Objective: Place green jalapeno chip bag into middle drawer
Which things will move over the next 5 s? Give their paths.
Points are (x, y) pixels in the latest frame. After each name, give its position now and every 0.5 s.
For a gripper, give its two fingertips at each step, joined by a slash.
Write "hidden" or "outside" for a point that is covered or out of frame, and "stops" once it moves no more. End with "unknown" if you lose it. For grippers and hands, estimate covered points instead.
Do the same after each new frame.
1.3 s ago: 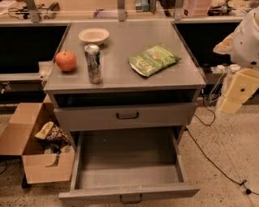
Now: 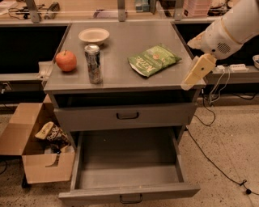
green jalapeno chip bag: (153, 60) (153, 60) (153, 60) (153, 60) (153, 60) (153, 60) (153, 60) (150, 57) (149, 52) (148, 46) (149, 45)
robot gripper: (185, 87)/(188, 44) (174, 84)/(181, 48) (173, 81)/(179, 46) (173, 74)/(180, 41) (170, 70)/(182, 39) (164, 69)/(181, 43) (159, 68)/(175, 47) (158, 64)/(166, 53) (159, 58)/(165, 50) (161, 51)/(167, 42) (163, 50)/(169, 39)

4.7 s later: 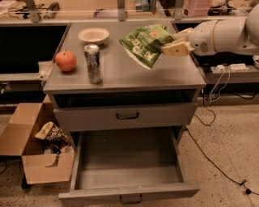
green jalapeno chip bag: (147, 44) (150, 52) (154, 72) (153, 99) (153, 101) (159, 130) (163, 149) (164, 159) (162, 162) (154, 170) (147, 172)
robot gripper: (161, 49)/(168, 39) (165, 56)/(171, 45) (170, 75)/(175, 61) (169, 100)/(174, 86) (168, 102)/(173, 89) (173, 130)/(177, 118) (176, 148)/(179, 138) (177, 158)/(179, 149) (174, 161)/(176, 152) (165, 169)/(167, 160) (158, 171)/(160, 162)

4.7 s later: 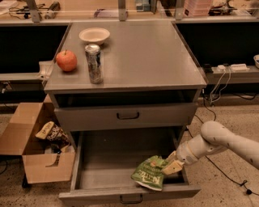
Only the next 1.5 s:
green jalapeno chip bag: (151, 173) (145, 172) (141, 172) (139, 173)
robot gripper: (162, 171)/(164, 163) (156, 170)/(158, 162) (154, 169)/(154, 159) (153, 168)/(153, 155)

